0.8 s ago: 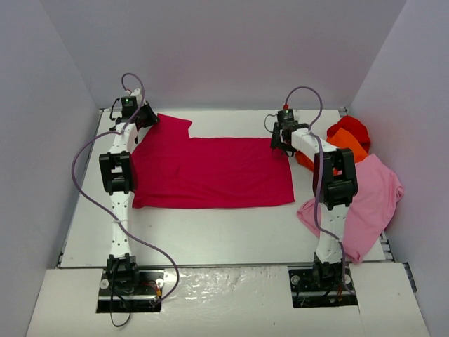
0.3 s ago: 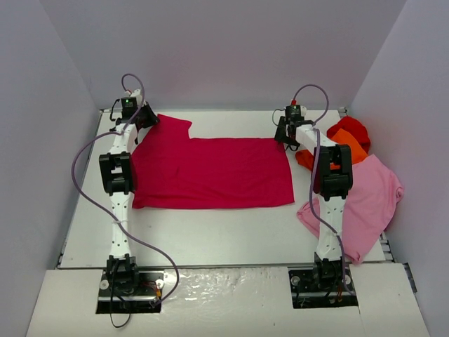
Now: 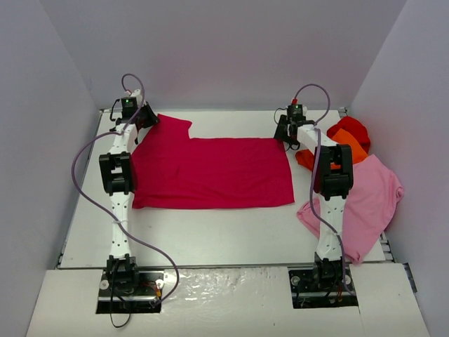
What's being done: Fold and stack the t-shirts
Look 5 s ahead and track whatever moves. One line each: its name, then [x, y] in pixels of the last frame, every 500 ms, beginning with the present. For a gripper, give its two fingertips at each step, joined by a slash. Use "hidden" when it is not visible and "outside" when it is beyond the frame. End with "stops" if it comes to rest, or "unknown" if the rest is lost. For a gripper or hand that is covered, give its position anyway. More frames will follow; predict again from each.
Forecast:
crimson t-shirt: [206, 169] [206, 170] [205, 171] [205, 172] [205, 172] [206, 180] [209, 186] stops
left gripper: [159, 120]/[157, 123] [159, 124]/[157, 126] [157, 127]/[155, 129] [155, 130]/[153, 133] [152, 131]/[150, 133] [147, 139]/[144, 143] [146, 153]/[143, 157] [154, 154]/[144, 161] [155, 151]/[143, 161] [156, 158]/[142, 170] [158, 164]/[143, 176]
right gripper: [274, 138]/[285, 144] [277, 140]/[284, 144] [280, 144]/[283, 147] [281, 147]/[284, 149] [283, 146]/[286, 148] [290, 160]/[292, 162] [293, 175]/[296, 177] [290, 177]/[299, 180] [237, 152]/[250, 155] [182, 163]/[195, 164] [170, 172]/[178, 172]

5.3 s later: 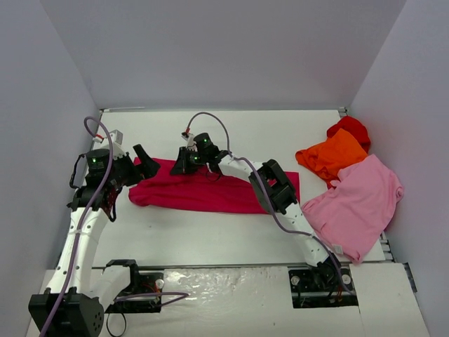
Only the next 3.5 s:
crimson t-shirt: [210, 187] [207, 193] [202, 203] [201, 208] [201, 212] [201, 215] [203, 214] [210, 201]
left gripper: [159, 166]/[144, 178] [161, 166]/[144, 178] [162, 166]/[146, 178] [163, 168]/[146, 179] [166, 173]/[149, 184] [171, 178]/[152, 189] [174, 189]/[154, 200] [175, 200]/[156, 211]
right gripper: [170, 174]/[175, 174] [164, 185]/[168, 185] [164, 202]/[167, 203] [171, 228]/[174, 229] [184, 217]/[188, 217] [201, 194]/[204, 195] [209, 184]/[213, 185] [215, 177]/[218, 179]

